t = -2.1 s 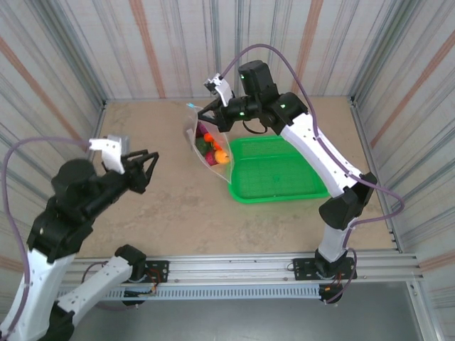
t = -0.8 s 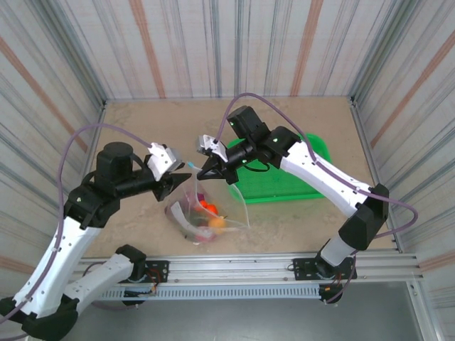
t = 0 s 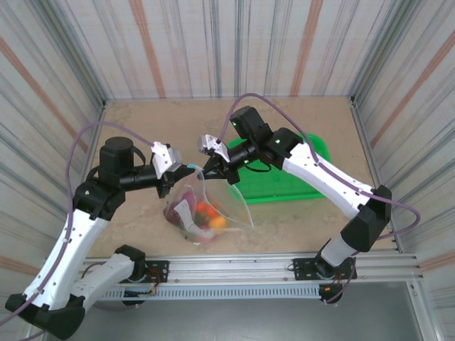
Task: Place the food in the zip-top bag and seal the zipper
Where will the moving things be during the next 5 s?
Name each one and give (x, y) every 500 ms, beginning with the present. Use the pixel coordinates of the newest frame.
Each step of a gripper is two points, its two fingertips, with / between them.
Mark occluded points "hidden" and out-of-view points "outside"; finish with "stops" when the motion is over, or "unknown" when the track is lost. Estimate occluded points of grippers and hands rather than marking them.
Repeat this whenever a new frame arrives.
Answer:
clear zip-top bag of toy food: (206, 207) (203, 202) (182, 159) (184, 173) (185, 186) (189, 195) (204, 203) (208, 205) (209, 204) (210, 204) (219, 206)
green plastic basket: (279, 168) (279, 168) (279, 168) (275, 152) (271, 136) (268, 126) stops
robot's left gripper: (193, 170)/(193, 170) (187, 161)/(187, 161) (166, 146)/(166, 146) (172, 162)/(172, 162) (170, 176)/(171, 176) (181, 177)/(181, 178) (203, 186)/(203, 186) (208, 189)/(208, 189) (209, 189)/(209, 189) (209, 186)/(209, 186) (201, 180)/(201, 180)
robot's right gripper: (200, 178)/(200, 178) (206, 157)/(211, 147) (265, 150)/(265, 150) (291, 212)/(291, 212) (278, 182)/(280, 182) (251, 137)/(260, 137) (216, 168)/(219, 159) (210, 188)/(209, 178) (208, 186)/(208, 185) (210, 182)/(210, 181) (216, 179)/(216, 177)

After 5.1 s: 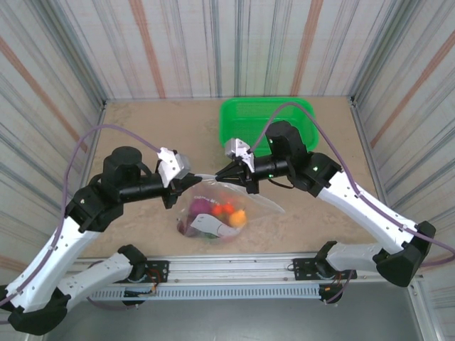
clear zip-top bag of toy food: (222, 207) (213, 197) (213, 194) (225, 196) (230, 198) (209, 194) (191, 190) stops
robot's left gripper: (200, 178)/(200, 178) (188, 171)/(188, 171) (180, 166)/(180, 166) (194, 183)/(194, 183) (184, 178)/(184, 178) (144, 201)/(148, 198) (125, 178)/(149, 166) (133, 175)/(158, 172) (133, 170)/(157, 172) (137, 157)/(160, 160) (143, 157)/(166, 159)
robot's right gripper: (218, 178)/(218, 177) (240, 175)/(241, 174) (259, 173)/(259, 172) (277, 165)/(278, 164) (257, 147)/(261, 143) (252, 147)/(274, 131) (275, 169)/(302, 157) (283, 167)/(310, 162) (292, 180)/(317, 177) (297, 169)/(321, 168) (300, 156)/(323, 157)

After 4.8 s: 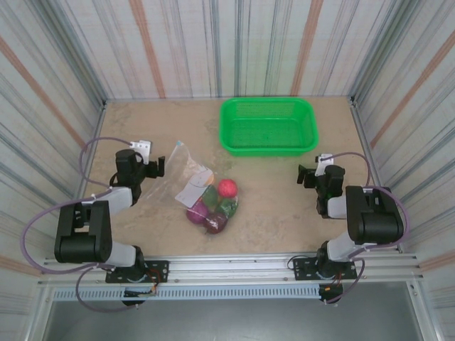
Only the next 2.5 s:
robot's right gripper: (300, 165)/(323, 165) (302, 155)/(325, 156) stops

